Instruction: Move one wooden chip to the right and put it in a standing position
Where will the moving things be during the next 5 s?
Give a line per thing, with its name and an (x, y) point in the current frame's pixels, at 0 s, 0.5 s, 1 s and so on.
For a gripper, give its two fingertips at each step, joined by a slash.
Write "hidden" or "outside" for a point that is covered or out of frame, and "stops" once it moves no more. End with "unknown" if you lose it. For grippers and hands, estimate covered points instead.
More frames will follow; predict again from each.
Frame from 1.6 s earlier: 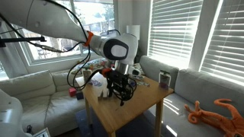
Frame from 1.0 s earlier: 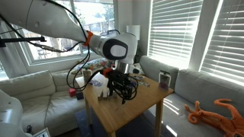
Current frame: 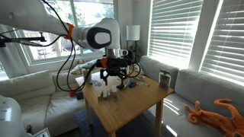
gripper: (122, 85)/(108, 85) (122, 86)/(108, 87) (120, 86)/(110, 88) (116, 85)/(109, 86) (116, 85)/(110, 87) (116, 86)/(110, 87) (116, 87)/(111, 88) (115, 81)/(111, 82) (113, 70)/(108, 71) (107, 65)/(103, 65) (98, 68)/(93, 69)

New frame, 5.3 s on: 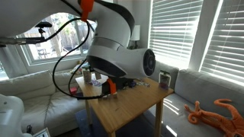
gripper: (98, 68)/(93, 69) (102, 70)/(98, 71) (104, 74)/(100, 75) (112, 80)/(107, 81) (114, 86)/(108, 87) (113, 90)/(107, 91) (114, 103)/(108, 104) (115, 103)/(109, 104) (118, 102)/(112, 103) (121, 100)/(116, 101) (125, 98)/(120, 99)

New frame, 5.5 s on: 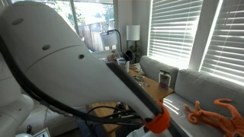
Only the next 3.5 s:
gripper: (124, 100)/(119, 100) (124, 101)/(119, 102) (124, 101)/(119, 101) (125, 101)/(119, 102) (128, 101)/(117, 103) (130, 99)/(113, 102) (127, 91)/(110, 96) (129, 81)/(113, 88)

